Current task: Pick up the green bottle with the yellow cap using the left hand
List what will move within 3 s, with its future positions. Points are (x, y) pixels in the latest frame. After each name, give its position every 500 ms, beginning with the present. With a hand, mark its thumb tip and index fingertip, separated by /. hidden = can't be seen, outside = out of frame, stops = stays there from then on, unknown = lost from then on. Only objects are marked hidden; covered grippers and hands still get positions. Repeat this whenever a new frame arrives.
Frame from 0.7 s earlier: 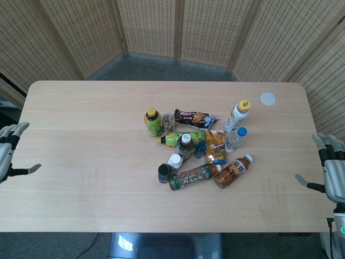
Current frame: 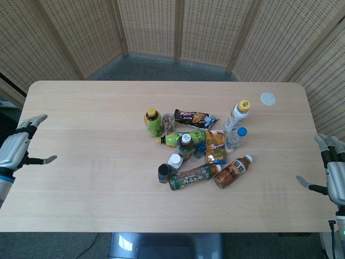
green bottle with yellow cap: (153, 123) (153, 123) (153, 123) (154, 123) (151, 116) (140, 99) (126, 76)
left robot hand: (57, 156)/(47, 115) (109, 144)/(105, 107) (143, 137)/(139, 105) (158, 132)/(155, 107) (157, 118)/(155, 104) (144, 100)/(144, 86) (126, 76)/(129, 59)
right robot hand: (297, 176)/(315, 136) (310, 180)/(334, 139) (322, 183)/(344, 142) outside outside (335, 189)/(344, 151) (330, 189)/(344, 150)

